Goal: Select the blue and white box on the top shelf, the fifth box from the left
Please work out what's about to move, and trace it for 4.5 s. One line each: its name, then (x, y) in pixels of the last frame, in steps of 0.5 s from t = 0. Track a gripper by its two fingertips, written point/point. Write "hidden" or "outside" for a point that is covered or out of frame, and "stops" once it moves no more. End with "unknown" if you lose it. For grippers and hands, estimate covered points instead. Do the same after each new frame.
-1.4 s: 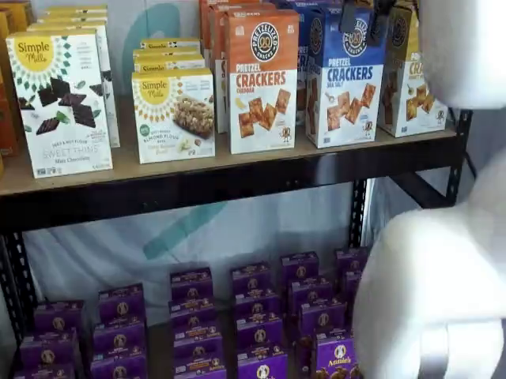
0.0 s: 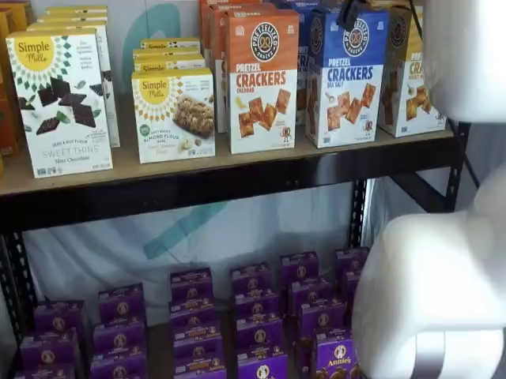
black robot gripper: (345, 28)/(353, 19) (341, 19)/(337, 8) (341, 24)/(330, 10) (346, 34)/(330, 18) (351, 42)/(331, 24) (352, 46)/(331, 27) (353, 46)/(333, 28) (354, 46)/(335, 28) (354, 46)/(338, 29) (355, 46)/(339, 29)

